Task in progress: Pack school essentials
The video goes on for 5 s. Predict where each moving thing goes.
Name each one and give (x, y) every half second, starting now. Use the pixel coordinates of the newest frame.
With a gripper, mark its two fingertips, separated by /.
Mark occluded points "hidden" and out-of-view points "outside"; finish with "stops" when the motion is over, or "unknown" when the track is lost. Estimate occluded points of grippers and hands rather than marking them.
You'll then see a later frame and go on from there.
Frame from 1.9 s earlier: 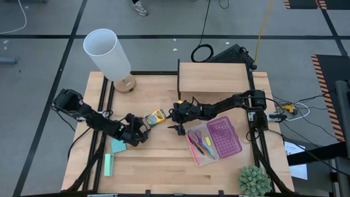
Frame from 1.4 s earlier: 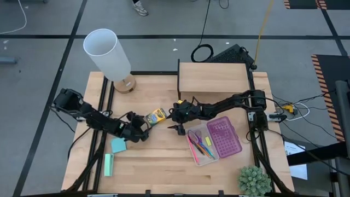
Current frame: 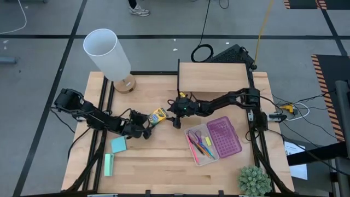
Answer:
yellow crayon box: (157, 117) (157, 117) (157, 118) (157, 119) (157, 119) (161, 119) (164, 123) (164, 127) stops
robot's left gripper: (148, 115)/(155, 126) (148, 115)/(155, 126) (149, 116)/(156, 126) (150, 117)/(156, 126) (151, 117)/(157, 127) (155, 117)/(159, 127) (159, 120)/(161, 131) (160, 124)/(161, 136) stops
robot's right gripper: (165, 117)/(167, 109) (164, 120)/(165, 113) (164, 124)/(164, 116) (165, 123)/(165, 115) (169, 120)/(169, 111) (177, 122)/(175, 113) (175, 129)/(172, 120) (170, 132)/(167, 126) (167, 131)/(165, 127) stops

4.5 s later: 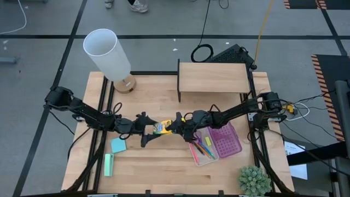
yellow crayon box: (164, 127) (164, 127) (165, 127) (175, 130) (190, 134) (201, 137) (201, 132) (202, 134) (202, 136) stops
robot's left gripper: (160, 124)/(161, 136) (160, 123)/(161, 135) (160, 121)/(161, 135) (154, 115)/(156, 129) (153, 118)/(155, 131) (152, 121)/(154, 133) (152, 120)/(154, 132) (152, 120)/(154, 132) (152, 120)/(154, 132) (152, 121)/(154, 133) (152, 126)/(152, 138)
robot's right gripper: (167, 131)/(166, 128) (167, 131)/(166, 128) (167, 130)/(166, 128) (174, 130)/(174, 127) (192, 143)/(192, 139) (203, 139)/(203, 136) (201, 134)/(201, 131) (202, 136)/(202, 132) (202, 141)/(201, 133) (201, 146)/(200, 135) (202, 155)/(200, 143)

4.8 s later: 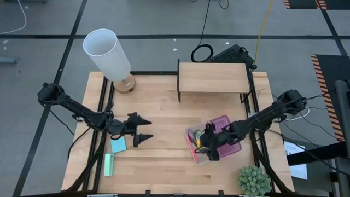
blue sticky note pad: (119, 145) (119, 145) (119, 145) (119, 145) (122, 146) (128, 147) (132, 147) (131, 148) (132, 148) (133, 148) (137, 147)
robot's left gripper: (152, 123)/(153, 136) (147, 131)/(148, 143) (131, 130)/(136, 142) (116, 136)/(120, 143) (120, 141)/(121, 143) (126, 143)/(126, 143) (137, 144)/(138, 145) (123, 146)/(123, 147) (122, 147)/(122, 148) (127, 147)/(127, 148) (131, 146)/(131, 147)
robot's right gripper: (201, 151)/(201, 139) (195, 150)/(193, 139) (189, 140)/(189, 129) (189, 140)/(189, 129) (189, 141)/(189, 130) (185, 141)/(185, 129) (176, 138)/(177, 126) (151, 152)/(149, 142) (146, 146)/(144, 137) (147, 147)/(145, 138) (149, 150)/(145, 141)

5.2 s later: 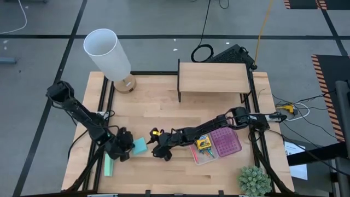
blue sticky note pad: (139, 146) (146, 142) (149, 142) (150, 142) (150, 142) (151, 141) (157, 141) (172, 140) (186, 138) (200, 136) (204, 141)
robot's left gripper: (133, 145)/(133, 146) (140, 141)/(140, 142) (142, 141)/(142, 142) (143, 141)/(143, 142) (143, 141)/(143, 142) (143, 142)/(144, 143) (144, 136)/(144, 137) (146, 135)/(146, 136) (149, 140)/(149, 141) (152, 138)/(152, 139) (152, 136)/(153, 137)
robot's right gripper: (150, 151)/(146, 143) (156, 148)/(151, 142) (157, 145)/(152, 141) (156, 145)/(151, 141) (155, 144)/(152, 141) (153, 143)/(153, 143) (156, 142)/(156, 142) (168, 146)/(168, 146) (188, 141)/(188, 140) (205, 136)/(205, 135) (207, 145)/(207, 145)

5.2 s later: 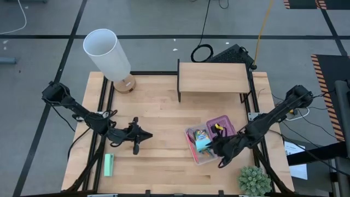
blue sticky note pad: (203, 144) (200, 141) (199, 140) (201, 144) (201, 146) (201, 146) (201, 146) (202, 149) (203, 152) stops
robot's right gripper: (206, 146)/(206, 146) (202, 144)/(202, 144) (202, 141)/(202, 140) (204, 149)/(203, 147) (207, 156)/(205, 149) (196, 144)/(196, 138) (196, 137)/(196, 137) (199, 140)/(199, 140) (200, 144)/(200, 144) (201, 153)/(201, 153) (197, 151)/(197, 151)

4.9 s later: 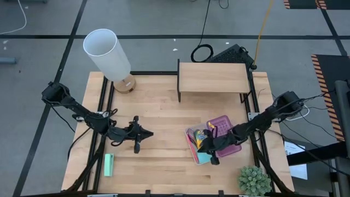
robot's left gripper: (154, 134)/(154, 135) (153, 134)/(154, 135) (153, 134)/(153, 135) (154, 124)/(154, 125) (148, 115)/(148, 116) (147, 117)/(148, 118) (147, 122)/(147, 123) (144, 122)/(144, 122) stops
robot's right gripper: (197, 152)/(197, 152) (196, 148)/(196, 148) (197, 149)/(197, 149) (201, 131)/(201, 131) (211, 119)/(211, 119) (213, 118)/(213, 118) (212, 123)/(212, 123) (215, 125)/(215, 125) (218, 124)/(218, 124) (221, 123)/(221, 123) (221, 123)/(221, 123)

